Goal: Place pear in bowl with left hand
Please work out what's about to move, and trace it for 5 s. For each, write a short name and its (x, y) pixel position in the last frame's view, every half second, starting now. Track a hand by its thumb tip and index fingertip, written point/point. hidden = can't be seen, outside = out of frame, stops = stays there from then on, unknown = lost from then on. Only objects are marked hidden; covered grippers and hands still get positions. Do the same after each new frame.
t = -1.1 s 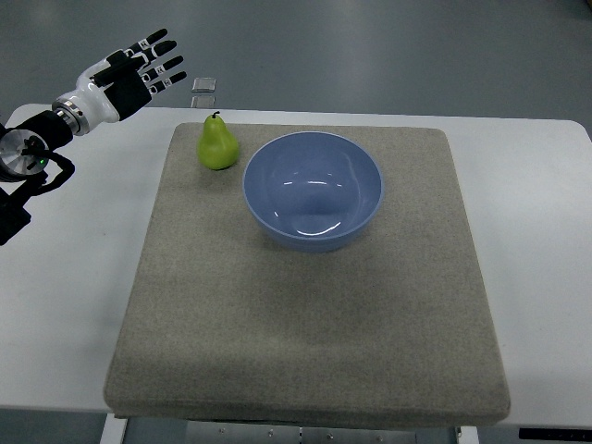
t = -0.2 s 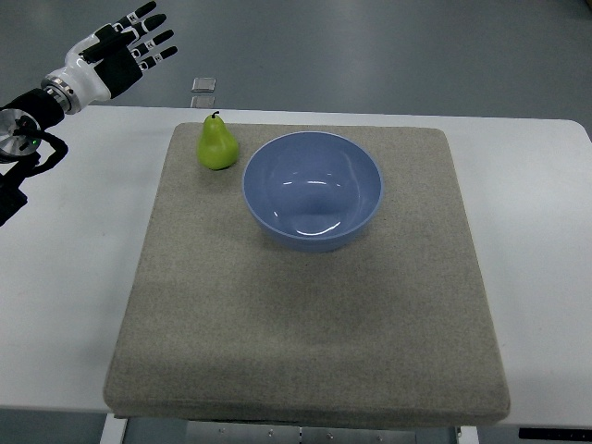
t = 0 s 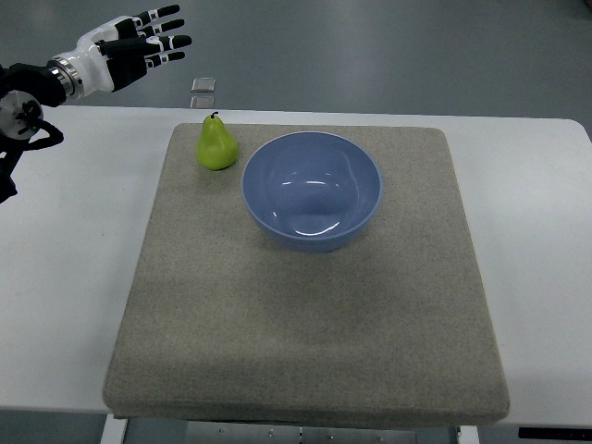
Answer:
green pear: (217, 145) (217, 145) (217, 145) (219, 147) (216, 141) (210, 128) (226, 80) (285, 137) (299, 164) (304, 196) (305, 200)
white and black robot hand: (190, 41)/(178, 8) (209, 101)/(215, 43) (215, 150)/(237, 91) (222, 171)/(245, 115) (221, 172)/(240, 125) (216, 158)/(229, 124) (232, 112)/(249, 75) (281, 173)/(316, 138) (297, 196)/(337, 164) (309, 160)/(351, 86) (258, 103)/(275, 44)

